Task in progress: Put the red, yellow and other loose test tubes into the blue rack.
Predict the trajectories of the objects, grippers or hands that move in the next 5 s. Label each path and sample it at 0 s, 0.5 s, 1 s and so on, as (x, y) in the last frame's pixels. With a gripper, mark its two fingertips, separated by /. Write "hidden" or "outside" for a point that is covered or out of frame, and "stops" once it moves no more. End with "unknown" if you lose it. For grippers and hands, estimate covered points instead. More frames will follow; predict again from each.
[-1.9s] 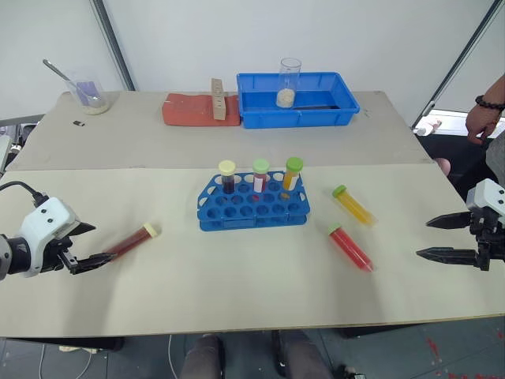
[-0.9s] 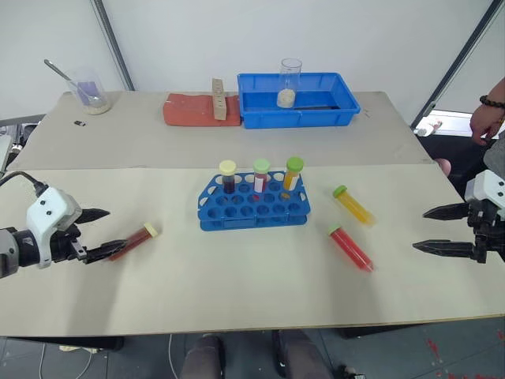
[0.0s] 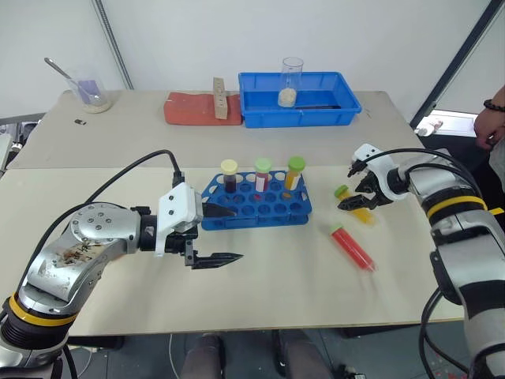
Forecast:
yellow test tube with green cap: (354, 205) (338, 198) (322, 190) (305, 183) (296, 183) (292, 186) (295, 191) (299, 194) (301, 200) stops
left gripper: (237, 213)/(244, 256) (234, 208)/(243, 248) (232, 202)/(242, 241) (233, 200)/(243, 237) (234, 201)/(245, 238) (234, 202)/(245, 238) (236, 199)/(247, 235) (241, 196)/(255, 229) (242, 203)/(253, 240) (250, 233)/(254, 278) (256, 238)/(261, 286)
right gripper: (347, 176)/(337, 207) (333, 177)/(322, 201) (318, 178)/(308, 194) (304, 174)/(291, 183) (299, 173)/(284, 179) (296, 175)/(280, 181) (300, 180)/(284, 186) (313, 187)/(293, 191) (335, 202)/(309, 218) (348, 227)/(334, 247) (348, 241)/(343, 253)

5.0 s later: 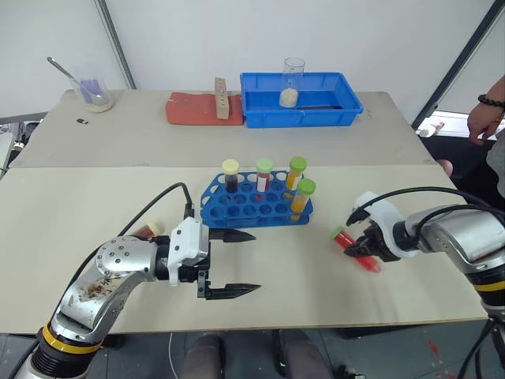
red test tube with light green cap: (356, 249) (294, 244) (282, 223) (270, 203) (264, 194) (265, 198) (267, 201) (268, 203) stops
dark red test tube with cream cap: (131, 242) hidden hidden hidden hidden hidden (131, 242) (135, 239) (134, 235) (134, 231) (189, 188)
left gripper: (256, 238)/(261, 286) (220, 213)/(229, 250) (217, 210)/(228, 248) (215, 208)/(227, 245) (207, 207)/(221, 243) (174, 213)/(187, 247) (141, 219)/(153, 252) (133, 219)/(143, 247) (138, 219)/(147, 240) (144, 219)/(151, 234) (196, 175)/(204, 188)
right gripper: (348, 241)/(343, 253) (294, 237)/(284, 249) (284, 216)/(272, 226) (275, 194)/(259, 203) (269, 187)/(252, 195) (265, 204)/(253, 225) (261, 222)/(254, 256) (257, 228)/(252, 268) (259, 219)/(251, 257) (261, 209)/(251, 247) (286, 189)/(271, 231)

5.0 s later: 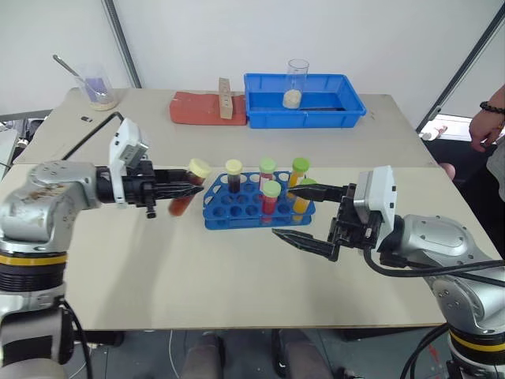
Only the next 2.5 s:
dark red test tube with cream cap: (189, 188) (239, 184) (243, 186) (241, 192) (240, 198) (238, 203)
left gripper: (196, 175)/(204, 188) (245, 169)/(253, 179) (248, 171)/(257, 180) (241, 175)/(256, 189) (235, 179)/(254, 199) (225, 183)/(249, 208)
right gripper: (286, 189)/(271, 231) (309, 208)/(290, 247) (317, 210)/(297, 248) (318, 211)/(298, 247) stops

